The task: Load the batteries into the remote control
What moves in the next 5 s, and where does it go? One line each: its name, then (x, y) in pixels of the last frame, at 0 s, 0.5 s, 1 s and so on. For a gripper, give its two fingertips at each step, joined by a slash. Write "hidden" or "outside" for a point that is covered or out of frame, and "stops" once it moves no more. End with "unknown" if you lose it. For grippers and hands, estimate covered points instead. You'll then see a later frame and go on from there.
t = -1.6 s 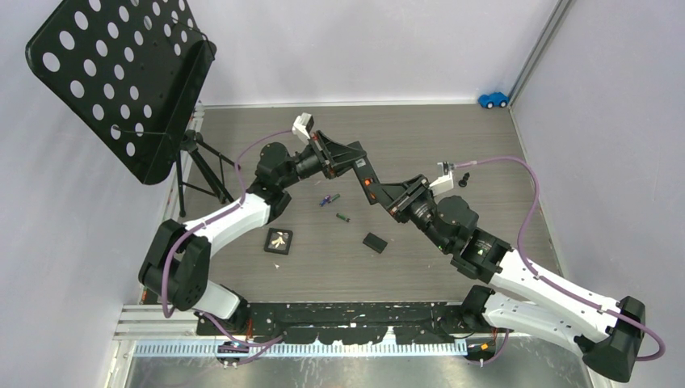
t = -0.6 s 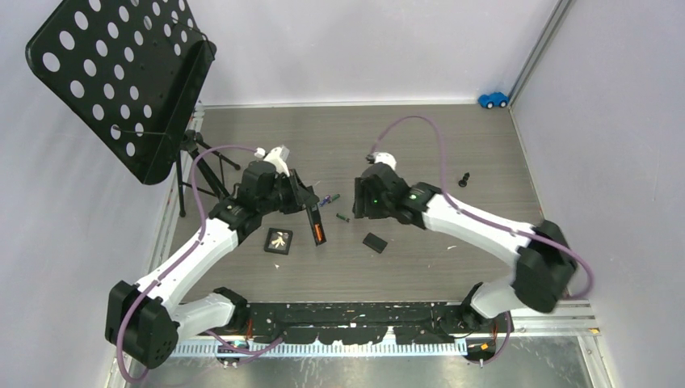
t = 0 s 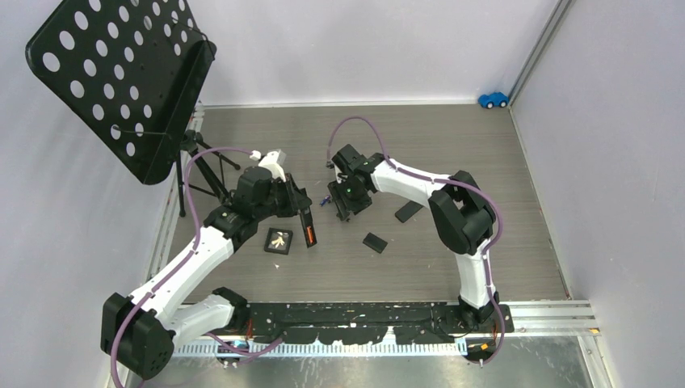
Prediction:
black remote control: (306, 218) (306, 218) (306, 217) (308, 217) (311, 216) (325, 211) (348, 202) (359, 197) (360, 196) (360, 194) (363, 186)
robot's left gripper: (307, 201)/(309, 200) (306, 200)/(309, 200) (306, 200)/(309, 199) (309, 200)/(312, 200) (311, 199)/(314, 199) (330, 194)/(332, 193) (356, 187)/(357, 186) (360, 180)/(361, 179) (361, 180)/(362, 178) (361, 179)/(362, 178) (364, 173)/(364, 171)
robot's right gripper: (343, 218)/(354, 213) (341, 220)/(348, 216) (344, 219)/(349, 216) (345, 218)/(348, 217) (356, 220)/(358, 219) (364, 208)/(366, 208) (372, 209)/(375, 209) (373, 217)/(375, 217) (371, 221)/(374, 220) (368, 221)/(378, 219) (366, 205)/(389, 206)

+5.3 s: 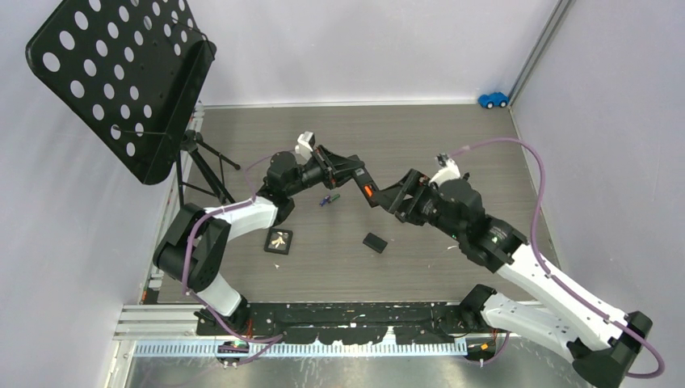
black remote control: (364, 181) (376, 181) (375, 177) (375, 178) (376, 180) (371, 193) (366, 207) (365, 208) (369, 207) (371, 208) (374, 211)
small dark green battery: (370, 190) (383, 191) (382, 186) (383, 188) (384, 191) (378, 206) (372, 222) (370, 222) (374, 221) hidden hidden
robot's left gripper: (365, 167)/(365, 164) (373, 166)/(373, 163) (373, 162)/(372, 159) (373, 162)/(373, 159) (374, 165)/(374, 163) (372, 186)/(373, 184) (367, 192)/(369, 191) (365, 193)/(367, 192) (370, 194)/(373, 193) (370, 194)/(374, 194) (375, 195)/(379, 195)
robot's right gripper: (374, 195)/(393, 204) (390, 181)/(398, 194) (384, 183)/(390, 197) (382, 185)/(387, 195) (383, 183)/(390, 198) (373, 200)/(384, 207) (370, 216)/(378, 219) (374, 220)/(377, 220) (383, 229)/(393, 231) (387, 224)/(399, 229) (380, 217)/(388, 226)

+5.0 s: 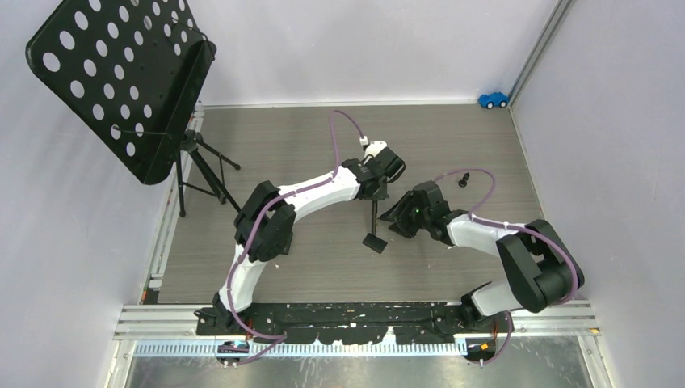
black remote control: (375, 211) (370, 207) (365, 204) (336, 194) (335, 197) (363, 197) (374, 195) (384, 193) (391, 192) stops
robot's left gripper: (375, 195)/(379, 195) (375, 195)/(379, 195) (366, 187)/(370, 187) (336, 176)/(339, 176) (335, 181)/(338, 181) (367, 183)/(370, 182) (394, 179)/(396, 177) stops
robot's right gripper: (382, 217)/(390, 226) (379, 216)/(387, 225) (384, 224)/(395, 230) (377, 222)/(389, 223) (385, 226)/(386, 226) (392, 209)/(393, 209) (398, 212)/(399, 212) (398, 212)/(402, 212) stops

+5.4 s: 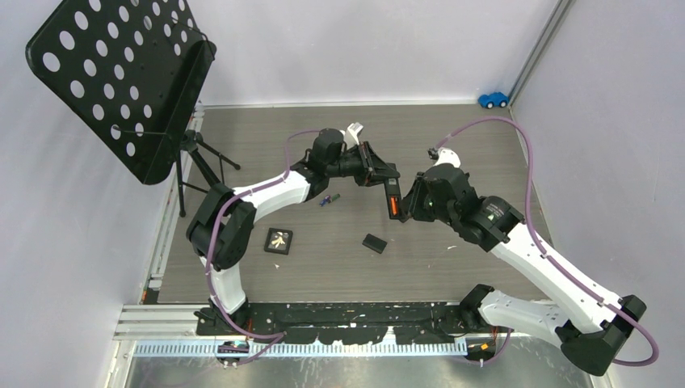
black remote control: (393, 192) (393, 192) (393, 192) (393, 192) (393, 191) (393, 191) (394, 191) (396, 183) (399, 176) stops
robot's left gripper: (397, 177)/(399, 175) (397, 178)/(399, 176) (397, 178)/(399, 176) (397, 178)/(399, 176) (397, 177)/(398, 175) (397, 176)/(398, 174) (397, 177)/(398, 175) (395, 172)/(396, 169) (399, 162)/(399, 159) stops
robot's right gripper: (403, 204)/(406, 205) (398, 207)/(401, 207) (393, 205)/(401, 206) (399, 205)/(401, 205) (399, 208)/(403, 209) (394, 205)/(402, 206) (401, 202)/(410, 203) (410, 191)/(430, 202) (412, 185)/(421, 203) (407, 183)/(410, 196) (409, 186)/(410, 192)

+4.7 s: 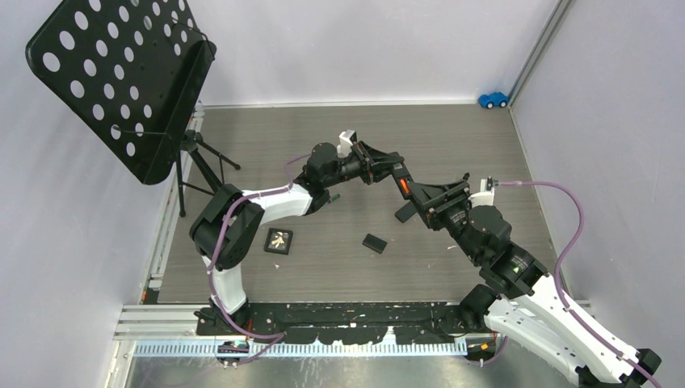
black remote control: (401, 177) (401, 178) (401, 179) (398, 186) (395, 189) (385, 193) (340, 221) (323, 221) (320, 217) stops
small dark green battery: (408, 185) (407, 187) (407, 189) (405, 200) (399, 207) (389, 210) (343, 237) (327, 237) (324, 231) stops
robot's left gripper: (404, 163)/(404, 160) (404, 162)/(404, 159) (404, 164)/(404, 161) (403, 172)/(404, 169) (403, 171)/(403, 169) (390, 175)/(392, 173) (340, 206)/(343, 205) (325, 205)/(328, 204) (323, 201)/(326, 200) stops
robot's right gripper: (408, 184)/(410, 194) (407, 187)/(409, 192) (407, 189)/(410, 197) (403, 192)/(413, 204) (394, 198)/(400, 200) (389, 195)/(403, 200) (379, 224)/(405, 223) (372, 244)/(394, 233) (371, 250)/(389, 236) (377, 249)/(387, 240) (371, 239)/(384, 234)

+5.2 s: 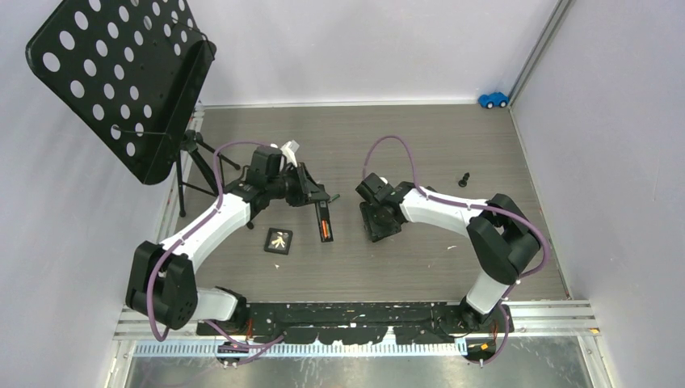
black remote control: (323, 213) (323, 211) (324, 211) (330, 207) (345, 199) (347, 199) (347, 200) stops
small dark green battery: (327, 228) (327, 226) (328, 226) (336, 222) (351, 215) hidden hidden hidden hidden hidden hidden
black battery cover: (376, 233) (376, 232) (376, 232) (374, 225) (370, 209) (357, 216) (353, 218) (351, 222) stops
robot's left gripper: (325, 198)/(327, 197) (325, 196)/(328, 194) (325, 195)/(327, 194) (333, 196)/(336, 195) (347, 180)/(349, 180) (348, 183)/(350, 181) (348, 185)/(350, 183) (349, 188)/(350, 187) stops
robot's right gripper: (372, 238)/(385, 235) (370, 238)/(392, 232) (372, 238)/(382, 234) (372, 228)/(384, 225) (367, 217)/(379, 216) (353, 224)/(364, 222) (351, 225)/(362, 222) (349, 230)/(360, 226) stops

